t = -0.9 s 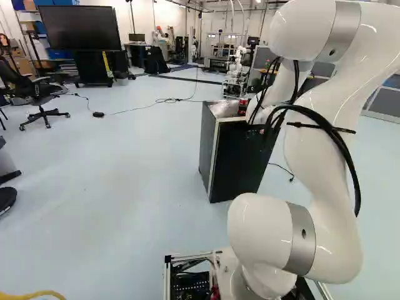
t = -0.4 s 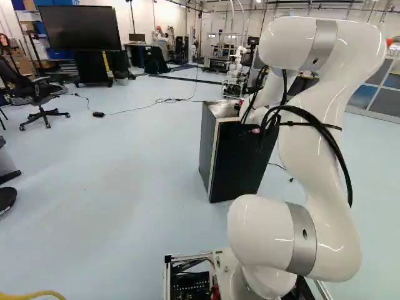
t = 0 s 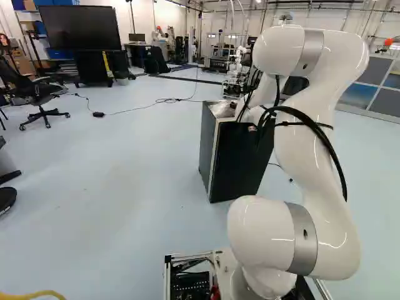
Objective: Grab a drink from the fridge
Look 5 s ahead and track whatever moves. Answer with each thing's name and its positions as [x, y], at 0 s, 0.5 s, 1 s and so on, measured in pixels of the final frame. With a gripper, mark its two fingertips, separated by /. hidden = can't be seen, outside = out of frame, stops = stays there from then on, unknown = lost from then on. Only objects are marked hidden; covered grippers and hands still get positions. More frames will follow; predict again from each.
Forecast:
robot's right gripper: [233, 102]/[253, 102] [233, 103]/[253, 102] [233, 102]/[252, 103] [239, 100]/[246, 100] [240, 95]/[247, 95] [241, 89]/[248, 89] [241, 88]/[248, 88] [238, 89]/[246, 89] [234, 91]/[242, 91] [227, 96]/[236, 96] [221, 107]/[230, 107]

